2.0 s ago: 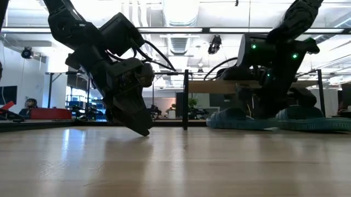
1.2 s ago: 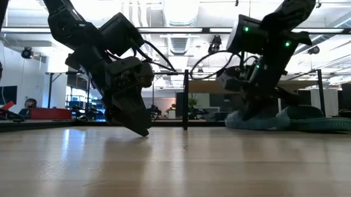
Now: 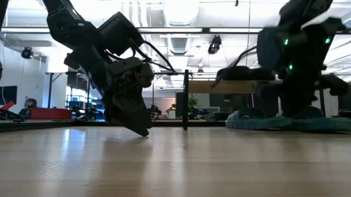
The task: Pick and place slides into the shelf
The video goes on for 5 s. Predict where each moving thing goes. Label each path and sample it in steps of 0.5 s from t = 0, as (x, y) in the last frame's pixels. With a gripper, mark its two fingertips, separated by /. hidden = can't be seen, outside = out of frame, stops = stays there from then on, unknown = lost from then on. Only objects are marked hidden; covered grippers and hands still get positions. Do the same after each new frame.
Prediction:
teal slide sandal: (258, 120) (253, 120) (245, 120) (241, 120) stops
teal slide sandal: (313, 120) (313, 120) (313, 120) (311, 120) (309, 120) (305, 120) (296, 119) (296, 119) (298, 120) (302, 120) (296, 120)
robot's right gripper: (285, 115)/(285, 115) (281, 125)/(281, 125) (256, 121)/(256, 121) (295, 123)/(295, 123) outside (348, 132)/(348, 132) (307, 118)/(307, 118) (310, 107)/(310, 107) (313, 123)/(313, 123) (328, 125)/(329, 125) (328, 125)/(328, 125)

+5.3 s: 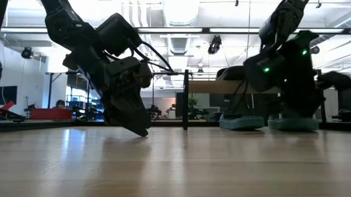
teal slide sandal: (293, 119) (293, 119) (293, 120) (299, 120) (305, 120) stops
robot's right gripper: (306, 122)/(306, 122) (311, 99)/(311, 99) (300, 123)/(300, 123) (306, 125)/(306, 125) (328, 120)/(328, 120) (331, 114)/(331, 114) (308, 95)/(310, 94) (321, 107)/(331, 100) (326, 120)/(334, 115) (339, 127)/(343, 124) (331, 126)/(332, 125)

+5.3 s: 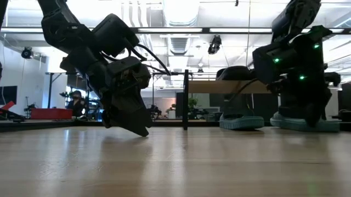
teal slide sandal: (304, 120) (292, 119) (289, 119) stops
robot's right gripper: (314, 126)/(315, 125) (283, 121)/(283, 120) (285, 124)/(285, 123) (276, 118)/(277, 117) (284, 122)/(290, 117) (286, 117)/(294, 116) (297, 111)/(298, 111) (304, 120)/(304, 120) (316, 123)/(316, 123) (308, 119)/(308, 119) (294, 106)/(294, 106)

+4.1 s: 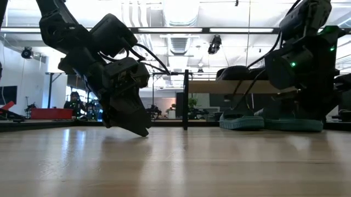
teal slide sandal: (287, 120) (287, 119) (287, 119) (287, 119) (287, 119) (287, 119) (283, 119) (280, 119) (276, 119) (270, 119) (270, 120)
robot's right gripper: (317, 123)/(318, 123) (306, 118)/(306, 118) (296, 106)/(296, 105) (334, 119)/(334, 119) (333, 129)/(333, 129) (333, 125)/(333, 125) (318, 126)/(318, 126) (308, 126)/(308, 126) (302, 128)/(302, 128) (290, 126)/(290, 126) (294, 111)/(294, 111)

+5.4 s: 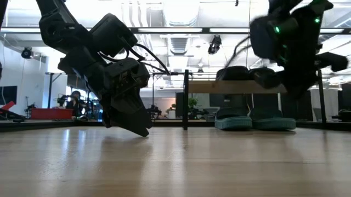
teal slide sandal: (234, 120) (234, 120) (234, 120) (234, 120) (234, 120) (232, 120) (231, 120) (231, 120) (239, 120) stops
robot's right gripper: (295, 101)/(296, 101) (250, 116)/(250, 116) (243, 125)/(243, 125) (254, 129)/(254, 129) (267, 126)/(267, 126) (250, 115)/(250, 115) (235, 124)/(235, 124) (231, 122)/(232, 122) (253, 121)/(253, 121) (272, 113)/(272, 113) (302, 127)/(302, 127)

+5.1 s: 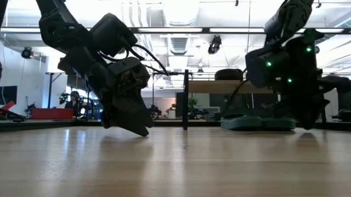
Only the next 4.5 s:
teal slide sandal: (271, 120) (271, 120) (271, 120) (272, 120) (276, 120) (283, 120) stops
robot's right gripper: (307, 128)/(307, 128) (309, 124)/(309, 124) (292, 110)/(292, 110) (286, 125)/(286, 125) (291, 125)/(291, 125) (295, 121)/(295, 121) (300, 106)/(300, 106) (317, 125)/(317, 125) (316, 127)/(316, 127) (308, 120)/(308, 120)

